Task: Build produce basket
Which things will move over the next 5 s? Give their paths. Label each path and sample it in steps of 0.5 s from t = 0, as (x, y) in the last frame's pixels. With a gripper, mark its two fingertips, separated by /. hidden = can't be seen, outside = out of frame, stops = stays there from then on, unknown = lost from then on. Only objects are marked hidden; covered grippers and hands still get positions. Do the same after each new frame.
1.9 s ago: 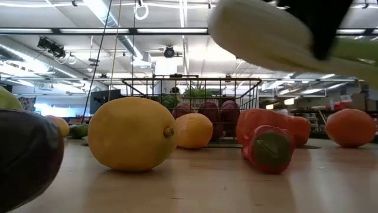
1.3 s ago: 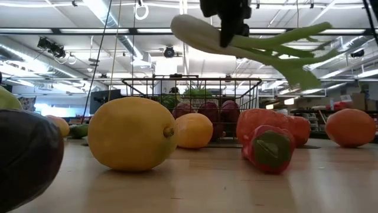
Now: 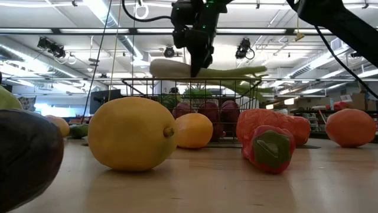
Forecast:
celery stalk: (208, 75) (221, 95) stops
red chili pepper: (268, 149) (268, 149) (268, 149) (268, 149) (268, 149) (268, 149) (268, 149) (268, 149) (269, 149) (271, 149) (255, 125)
robot's left gripper: outside outside outside (123, 9)/outside (114, 16)/outside (96, 2)/outside (51, 18)/outside outside outside outside outside
robot's right gripper: (192, 76)/(195, 81) (196, 76)/(200, 80) (204, 64)/(211, 71) (200, 53)/(212, 65) (201, 34)/(222, 47) outside/(238, 19) (246, 19)/(293, 39) (228, 103)/(281, 115) (236, 127)/(287, 134) (246, 156)/(289, 162) (244, 140)/(262, 145)

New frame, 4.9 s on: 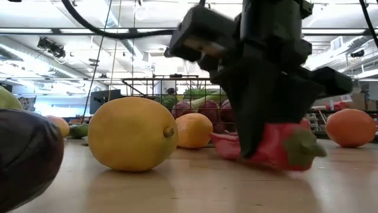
red chili pepper: (268, 146) (204, 41) (205, 39) (203, 62) (203, 88) (203, 97) stops
robot's left gripper: outside outside outside outside outside (101, 1)/outside (26, 22)/outside outside outside outside outside
robot's right gripper: (251, 154)/(271, 158) (199, 46)/(210, 54) (208, 44)/(211, 49) (208, 58)/(208, 61) (203, 58)/(203, 65) (204, 46)/(212, 60) (202, 35)/(214, 51) (186, 24)/(203, 43) (187, 25)/(202, 44) stops

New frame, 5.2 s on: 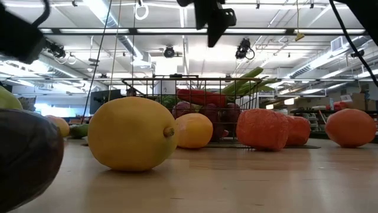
green cucumber: hidden hidden (131, 46) (145, 53) (152, 74) (155, 95) (152, 98) stops
robot's left gripper: outside (84, 63)/(85, 52) (145, 51)/(149, 44) (157, 56)/(164, 45) (156, 63)/(168, 47) (122, 66)/(135, 49) (31, 74)/(45, 69) outside/(10, 67) outside outside outside
robot's right gripper: (200, 31)/(211, 47) (204, 36)/(215, 49) (204, 34)/(217, 45) (203, 36)/(218, 46) (203, 36)/(217, 46) (201, 34)/(214, 45) (197, 29)/(208, 42) (198, 28)/(207, 41) (194, 26)/(202, 39) (195, 26)/(201, 39) (198, 27)/(203, 40)

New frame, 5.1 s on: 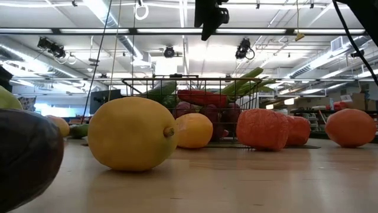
slender dark eggplant: hidden hidden hidden (132, 45) (151, 58) (151, 101) stops
robot's left gripper: outside outside outside/(2, 111) (133, 56)/(137, 51) (151, 68)/(156, 64) (149, 77)/(160, 68) (132, 51)/(140, 27) (66, 18)/outside outside outside outside
robot's right gripper: (197, 27)/(203, 40) (191, 26)/(199, 39) (205, 36)/(215, 44) (205, 34)/(218, 42) (203, 32)/(220, 40) (199, 31)/(216, 39) (198, 22)/(213, 34) outside/(189, 12) outside/(168, 20) (121, 29)/(168, 84) (125, 66)/(167, 107)

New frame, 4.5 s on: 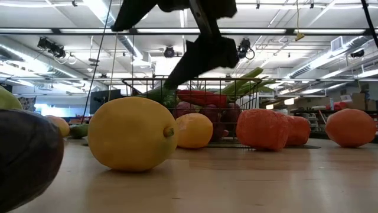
yellow lemon: (132, 134) (132, 134) (131, 134) (122, 135) (119, 120) (127, 84) (141, 66) (164, 78) (188, 90) (193, 93) (193, 93)
robot's right gripper: (121, 29)/(168, 84) (125, 66)/(167, 107) (108, 58)/(152, 108) (104, 102)/(151, 135) (104, 124)/(143, 149) (101, 84)/(129, 112) (154, 62)/(169, 74) (181, 59)/(195, 70) (193, 61)/(212, 80) (196, 44)/(218, 73) (199, 45)/(221, 74)

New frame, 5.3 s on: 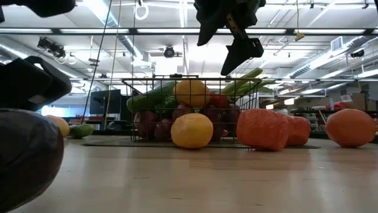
dark purple eggplant: (15, 153) (64, 92) (129, 47) (164, 51) (189, 47) (198, 83) (206, 87) (213, 92) (219, 96) stops
robot's left gripper: outside (31, 146)/outside (152, 61)/(146, 54) (179, 57)/(179, 53) (202, 51)/(206, 46) (203, 58)/(210, 50) (169, 68)/(179, 60) (126, 83)/(141, 81) (95, 84)/(112, 88) (67, 106)/(86, 111) (70, 118)/(88, 120)
robot's right gripper: (201, 46)/(223, 74) (214, 50)/(235, 75) (224, 26)/(242, 48) (219, 21)/(235, 43) (215, 26)/(229, 46) (209, 29)/(227, 47) (209, 32)/(227, 48) stops

